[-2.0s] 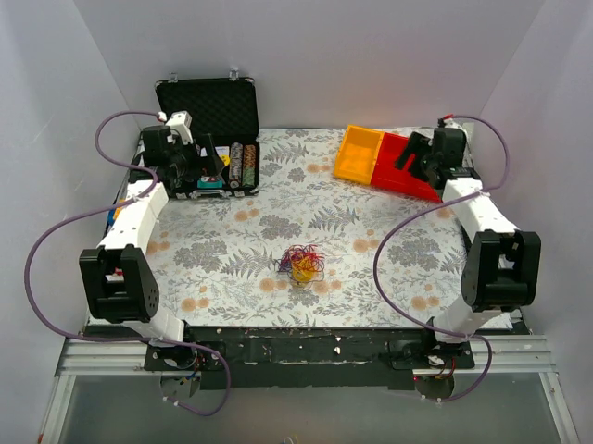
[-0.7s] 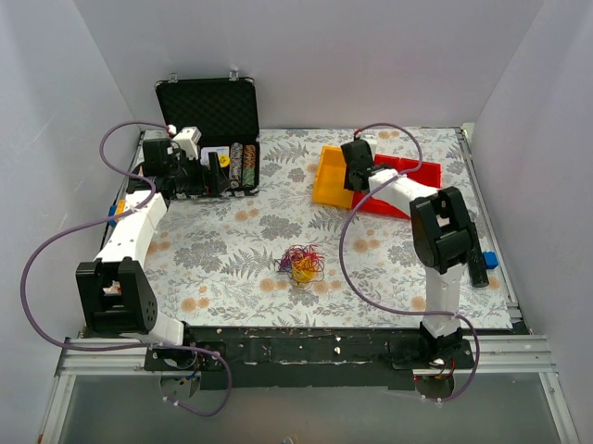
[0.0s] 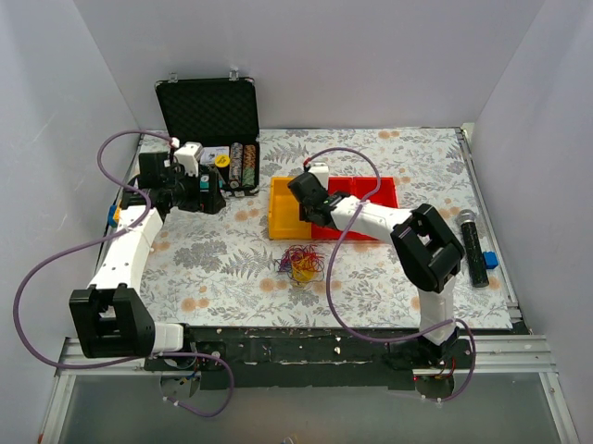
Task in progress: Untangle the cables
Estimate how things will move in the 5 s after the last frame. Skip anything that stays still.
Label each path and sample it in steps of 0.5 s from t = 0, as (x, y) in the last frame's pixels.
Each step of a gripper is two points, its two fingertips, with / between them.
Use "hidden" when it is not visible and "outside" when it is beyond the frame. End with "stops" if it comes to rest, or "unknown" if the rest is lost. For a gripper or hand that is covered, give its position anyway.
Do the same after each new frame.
yellow cable: (303, 270) (303, 270) (299, 275) (293, 287) (293, 292) (294, 292) (295, 292) (297, 294) (299, 298) stops
dark purple cable: (296, 265) (296, 265) (293, 270) (289, 283) (290, 288) (292, 288) (292, 289) (294, 289) (297, 290) stops
red cable: (302, 259) (302, 259) (296, 264) (288, 275) (293, 280) (295, 282) (296, 283) (297, 280) (302, 277) (303, 276) (305, 272)
red cable: (305, 261) (305, 261) (299, 266) (292, 277) (296, 283) (299, 285) (299, 285) (301, 285) (304, 288) stops
robot's left gripper: (197, 198)/(226, 203) (249, 223)/(272, 237) (249, 231)/(272, 244) (246, 233)/(268, 251) (274, 254)/(287, 280) (292, 260)/(295, 271) (293, 267)/(294, 288) (298, 270)/(298, 271) (303, 252)/(303, 254) (306, 253)/(306, 254) (309, 241)/(310, 243)
robot's right gripper: (308, 211)/(316, 211) (317, 223)/(336, 222) (299, 256)/(314, 251) (296, 289)/(301, 285) (308, 282)/(317, 274) (326, 281)/(332, 277) (327, 277)/(334, 273) (328, 277)/(332, 274) (321, 278)/(338, 265) (307, 257)/(325, 243) (291, 255)/(307, 241)

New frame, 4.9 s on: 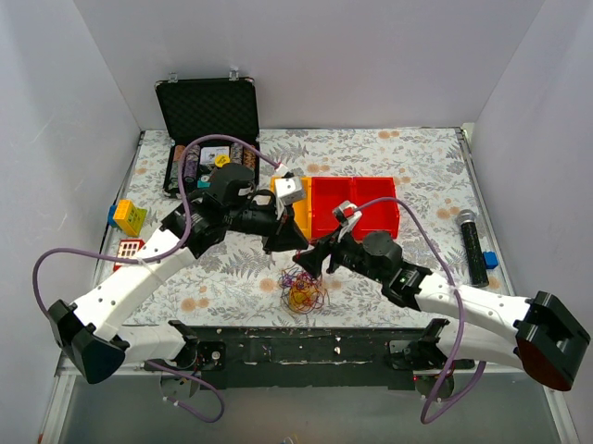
yellow cable: (302, 296) (304, 296) (299, 296) (299, 296) (304, 296) (314, 298) stops
dark purple cable: (299, 290) (302, 290) (302, 295) (305, 296) (309, 296) (319, 298) (324, 300) stops
red cable: (304, 275) (304, 244) (292, 195) (272, 171) (233, 167) (221, 174) (264, 253) (272, 270) (277, 280) stops
red cable: (307, 288) (311, 290) (310, 296) (312, 297) (317, 297) (326, 298) (332, 301) (332, 301) (331, 303) (330, 301) (329, 296)
robot's left gripper: (309, 245)/(309, 246) (310, 178)/(311, 180) (271, 81)/(273, 83) outside outside outside (241, 193)/(243, 194) (267, 231)/(278, 267) (309, 257)/(301, 294) (320, 268)/(314, 296) (317, 280)/(317, 282)
robot's right gripper: (294, 255)/(310, 241) (279, 267)/(293, 256) (286, 287)/(299, 276) (294, 291)/(309, 281) (300, 293)/(316, 282) (310, 295)/(327, 285) (318, 298)/(330, 288) (318, 301)/(328, 291) (316, 301)/(326, 292) (313, 298)/(322, 288) (313, 297)/(322, 288)

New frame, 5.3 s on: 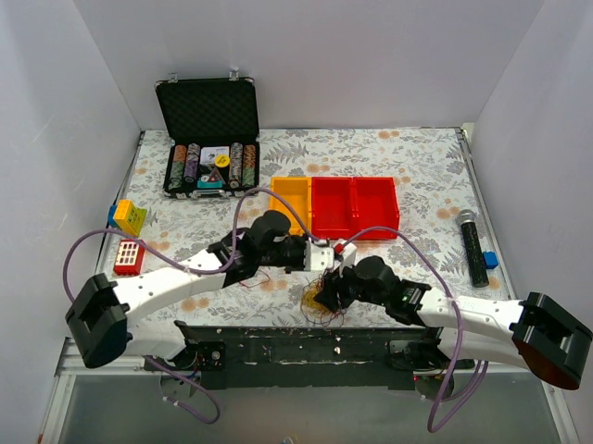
red cable: (274, 277) (279, 258) (284, 218) (280, 186) (273, 158) (276, 144) (274, 126) (285, 122) (294, 127) (296, 144) (296, 148)
robot's left gripper: (321, 255)/(321, 257) (314, 218)/(315, 221) (306, 132)/(308, 135) (298, 47)/(301, 49) (304, 44)/(306, 45) (310, 33)/(312, 35) outside outside (310, 8)/(312, 9) (316, 33)/(318, 34) (320, 51)/(322, 52)
robot's right gripper: (314, 297)/(325, 287) (319, 304)/(330, 294) (323, 304)/(335, 295) (326, 305)/(337, 297) stops

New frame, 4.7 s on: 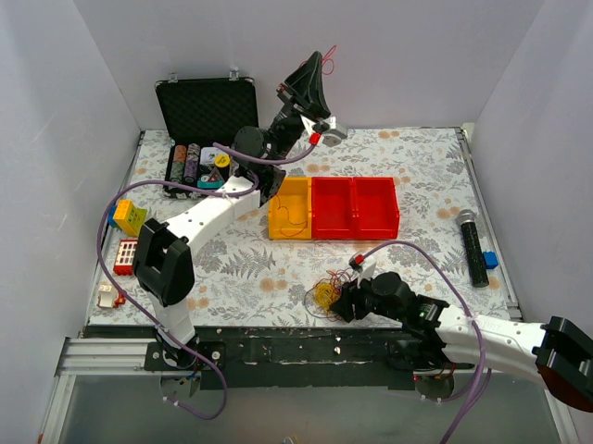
red cable: (296, 153) (296, 143) (296, 153) (293, 168) (295, 183) (292, 199) (292, 202) stops
robot's left gripper: (319, 53)/(321, 54) (320, 28)/(322, 29) (322, 60)/(323, 61) (307, 106)/(309, 107) (305, 138)/(307, 139) (288, 179)/(290, 180) (300, 183)/(302, 184) (290, 177)/(313, 192) (301, 178)/(319, 192) (312, 249)/(319, 269) (333, 257)/(337, 278)
robot's right gripper: (330, 305)/(340, 297) (330, 305)/(340, 297) (330, 306)/(341, 298) (329, 306)/(340, 298) (330, 305)/(341, 297) (330, 305)/(341, 297) (330, 305)/(341, 297) (330, 305)/(342, 297) (330, 303)/(344, 294) (338, 293)/(351, 285) (346, 287)/(355, 282)

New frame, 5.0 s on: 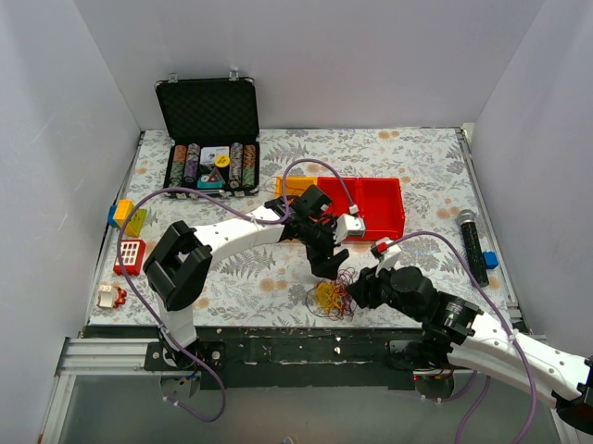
yellow cable: (326, 295) (326, 295) (326, 295) (326, 295) (323, 293) (318, 294) (314, 301) (315, 306) (317, 306) stops
red cable: (340, 292) (340, 292) (340, 291) (338, 289) (332, 282) (327, 276) (327, 255) (336, 174) (336, 136) (331, 144) (308, 165)
robot's left gripper: (332, 258)/(336, 279) (329, 262)/(328, 287) (338, 271)/(337, 278) (337, 266)/(337, 268) (336, 252)/(336, 254) (335, 248)/(335, 250) (340, 198)/(340, 200) (328, 119)/(330, 122) (295, 49)/(298, 52) (309, 93)/(311, 95) (299, 119)/(302, 120)
robot's right gripper: (346, 287)/(355, 282) (346, 288)/(355, 283) (346, 286)/(355, 281) (343, 286)/(362, 276) (331, 266)/(353, 252) (310, 265)/(327, 251) (307, 275)/(322, 263) (311, 286)/(325, 276) (317, 295)/(331, 285) (322, 293)/(334, 284) (326, 293)/(336, 287)

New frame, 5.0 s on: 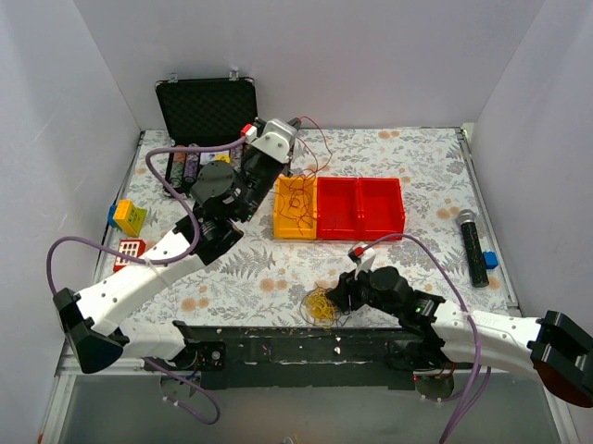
yellow and red compartment tray: (339, 208) (339, 208) (339, 208) (339, 208) (339, 208) (336, 209) (331, 210) (326, 213) stops
red cable: (295, 204) (295, 204) (295, 204) (295, 204) (295, 206) (293, 208) (288, 210) (283, 211) stops
red cable: (307, 166) (291, 163) (296, 189) (298, 198) (298, 203) (295, 207) (290, 209) (284, 210) stops
robot's left gripper: (298, 118)/(300, 120) (279, 129)/(281, 130) (293, 146)/(295, 147) (295, 154)/(297, 155) (289, 178)/(290, 179) (293, 194)/(294, 196) (283, 215)/(284, 216) (272, 215)/(273, 217) (279, 189)/(299, 209) (312, 231)/(321, 263) (326, 265)/(326, 289)

